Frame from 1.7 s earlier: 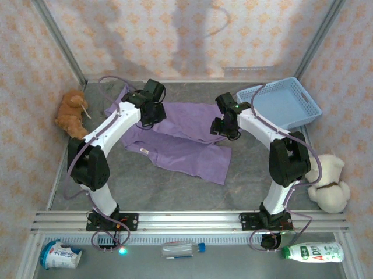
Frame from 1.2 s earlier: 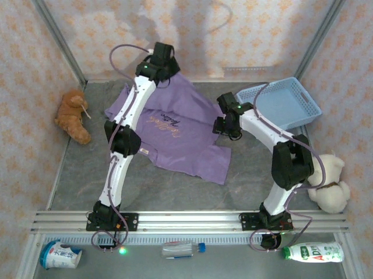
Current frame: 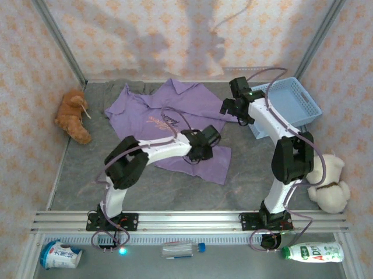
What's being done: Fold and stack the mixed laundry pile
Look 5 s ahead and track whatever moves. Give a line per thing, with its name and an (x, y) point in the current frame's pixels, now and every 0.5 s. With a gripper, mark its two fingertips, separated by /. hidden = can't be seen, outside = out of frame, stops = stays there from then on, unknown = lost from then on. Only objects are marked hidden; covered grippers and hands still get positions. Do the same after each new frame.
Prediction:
purple t-shirt: (173, 128) (171, 131) (170, 134) (170, 134) (169, 135) (166, 139) (163, 143) (163, 143) (166, 142) (171, 141) (175, 140)
robot's left gripper: (201, 155)/(204, 154) (168, 171)/(170, 171) (124, 165)/(131, 163) (149, 160)/(164, 155) (155, 169)/(159, 168) (140, 168)/(143, 168) (132, 170)/(135, 170) (132, 171)/(135, 170) (128, 170)/(132, 169) (119, 154)/(130, 153) (152, 167)/(162, 166)
robot's right gripper: (227, 111)/(247, 118) (228, 113)/(244, 120) (207, 126)/(222, 130) (208, 120)/(224, 123) (215, 118)/(231, 121) (214, 127)/(225, 129) (213, 126)/(220, 128) (214, 130)/(214, 130) (225, 113)/(225, 113) (228, 111)/(237, 113) (224, 142)/(234, 144)

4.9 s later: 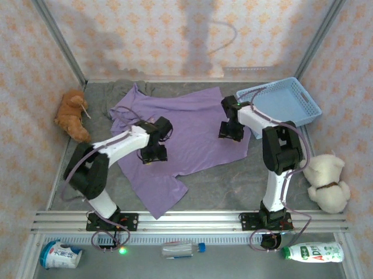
purple t-shirt: (176, 140) (173, 141) (169, 142) (167, 142) (166, 141) (164, 139) (164, 139) (167, 141) (171, 142) (172, 139) (172, 131)
robot's left gripper: (150, 161)/(161, 160) (138, 170)/(148, 169) (128, 150)/(141, 150) (130, 157)/(143, 157) (132, 155)/(144, 156) (134, 144)/(147, 144) (132, 150)/(144, 150) (132, 150)/(145, 150) (124, 149)/(138, 149) (122, 153)/(131, 152) (123, 131)/(135, 130)
robot's right gripper: (223, 138)/(233, 140) (221, 148)/(231, 150) (227, 144)/(236, 147) (231, 153)/(231, 153) (220, 121)/(226, 124) (231, 147)/(236, 148) (229, 145)/(229, 145) (242, 149)/(251, 152) (224, 129)/(233, 131) (217, 125)/(225, 128) (212, 107)/(222, 112)

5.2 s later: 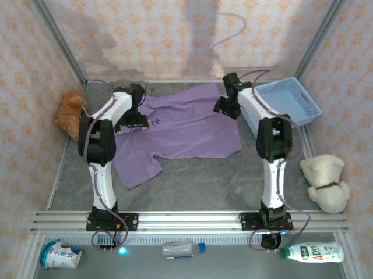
robot's left gripper: (121, 131)/(141, 129) (133, 144)/(154, 139) (134, 144)/(154, 137) (132, 148)/(152, 141) (132, 148)/(152, 141) (132, 147)/(152, 140) (131, 149)/(151, 143) (127, 153)/(147, 145) (120, 175)/(140, 165) (121, 191)/(135, 180) (126, 194)/(136, 186)
robot's right gripper: (217, 112)/(228, 117) (229, 145)/(242, 151) (222, 132)/(233, 140) (228, 134)/(239, 141) (226, 146)/(238, 152) (210, 110)/(221, 116) (224, 131)/(234, 136) (213, 127)/(213, 127) (234, 139)/(234, 139) (241, 161)/(241, 161) (240, 160)/(240, 160)

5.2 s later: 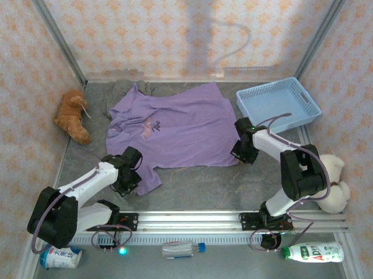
purple t-shirt: (170, 133) (171, 131) (174, 122) stops
robot's left gripper: (132, 189)/(132, 189) (119, 161)/(119, 161) (114, 126)/(114, 126) (116, 113)/(135, 106) (110, 144)/(126, 135) (110, 156)/(120, 146) (113, 153)/(113, 153) (109, 150)/(109, 150) (109, 153)/(109, 153) (106, 149)/(113, 146) (126, 145)/(130, 143)
robot's right gripper: (240, 159)/(241, 159) (243, 156)/(243, 156) (235, 125)/(236, 125) (228, 104)/(235, 110) (232, 130)/(241, 135) (232, 131)/(238, 136) (236, 131)/(237, 132) (235, 129)/(238, 131) (232, 134)/(236, 135) (229, 132)/(235, 134) (219, 129)/(226, 131)

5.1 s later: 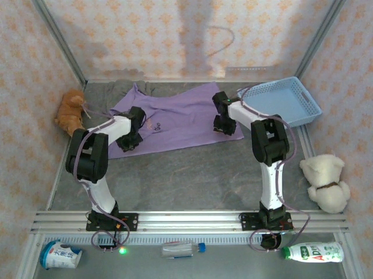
purple t-shirt: (174, 121) (175, 135) (177, 144) stops
robot's left gripper: (126, 148)/(129, 146) (120, 174)/(123, 172) (117, 181)/(126, 175) (123, 173)/(133, 165) (135, 168)/(139, 165) (144, 136)/(151, 132) (131, 132)/(146, 125) (120, 140)/(130, 136) (123, 138)/(126, 137) (120, 133)/(126, 132) (126, 140)/(127, 139)
robot's right gripper: (220, 132)/(226, 134) (225, 150)/(233, 152) (228, 159)/(237, 162) (222, 134)/(232, 138) (222, 136)/(232, 139) (223, 136)/(233, 140) (216, 138)/(225, 142) (175, 138)/(184, 140) (159, 140)/(168, 142) (163, 140)/(172, 141) (165, 140)/(174, 141)

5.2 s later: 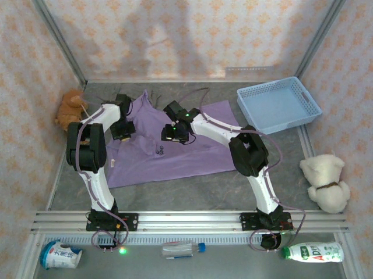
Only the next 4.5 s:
robot's left gripper: (126, 138)/(126, 138) (122, 137)/(131, 134) (126, 137)/(126, 137) (119, 132)/(127, 130) (124, 139)/(127, 138) (126, 139)/(126, 139) (125, 140)/(125, 140) (124, 140)/(124, 140) (113, 138)/(124, 133) (128, 169)/(139, 164)
robot's right gripper: (165, 139)/(174, 140) (166, 140)/(175, 141) (166, 139)/(176, 140) (167, 141)/(177, 141) (161, 141)/(171, 142) (149, 142)/(156, 144) (153, 138)/(153, 138) (156, 127)/(159, 128) (180, 134)/(190, 134) (214, 147)/(228, 149)

